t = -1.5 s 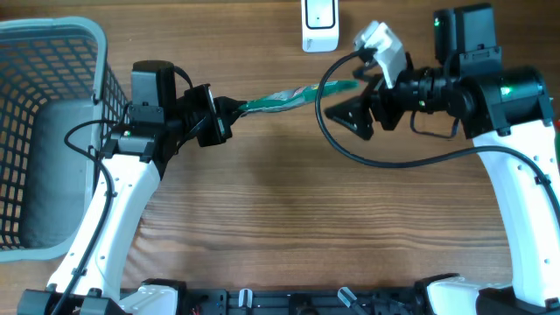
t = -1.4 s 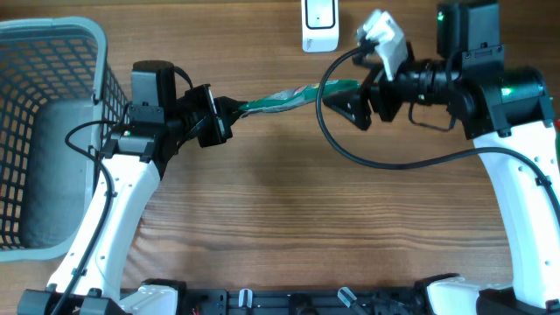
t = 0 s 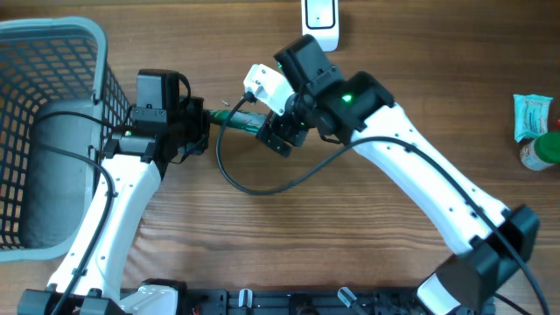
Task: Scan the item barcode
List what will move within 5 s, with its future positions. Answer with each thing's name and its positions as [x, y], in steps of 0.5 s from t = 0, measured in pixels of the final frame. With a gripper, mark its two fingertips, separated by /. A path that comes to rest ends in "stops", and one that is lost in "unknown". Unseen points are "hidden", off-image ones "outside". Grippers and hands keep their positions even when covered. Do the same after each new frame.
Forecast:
green plastic packet: [260, 123] [258, 116] [278, 116] [300, 55] [289, 26] hidden hidden hidden hidden hidden hidden
robot's left gripper: [207, 117]/[207, 116] [211, 113]/[211, 110] [210, 154]/[222, 111] [208, 164]/[222, 121] stops
robot's right gripper: [261, 136]/[283, 95] [264, 125]/[268, 116] [295, 115]/[295, 115] [325, 74]/[325, 74] [321, 38]/[321, 38] outside outside [322, 1]/[322, 0] outside outside outside

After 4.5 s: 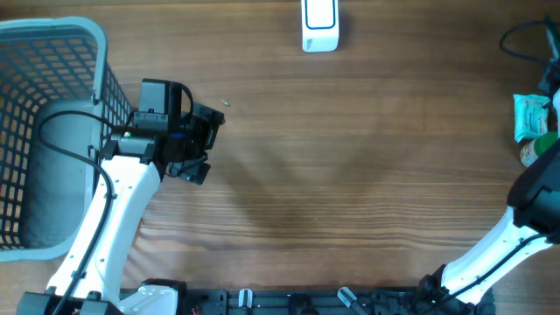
robot's left gripper: [208, 164]/[222, 122] [208, 164]/[222, 122] [208, 164]/[222, 122] [208, 164]/[222, 122] [208, 164]/[222, 122] [208, 164]/[222, 122] [208, 164]/[222, 122] [208, 164]/[222, 122] [208, 164]/[222, 122] [172, 94]/[211, 69] [130, 155]/[170, 146]
robot's right gripper: outside outside [522, 79]/[548, 122] [492, 114]/[538, 142] [450, 169]/[510, 159] [415, 158]/[462, 147] [403, 162]/[444, 160] [398, 163]/[439, 159] stops

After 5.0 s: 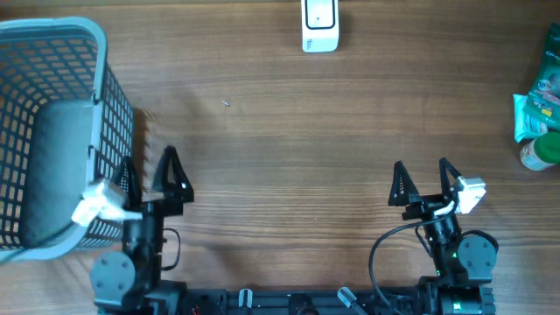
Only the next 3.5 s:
robot's left gripper: [130, 155]/[170, 146] [144, 168]/[180, 157] [139, 174]/[176, 160] [147, 170]/[190, 164] stops

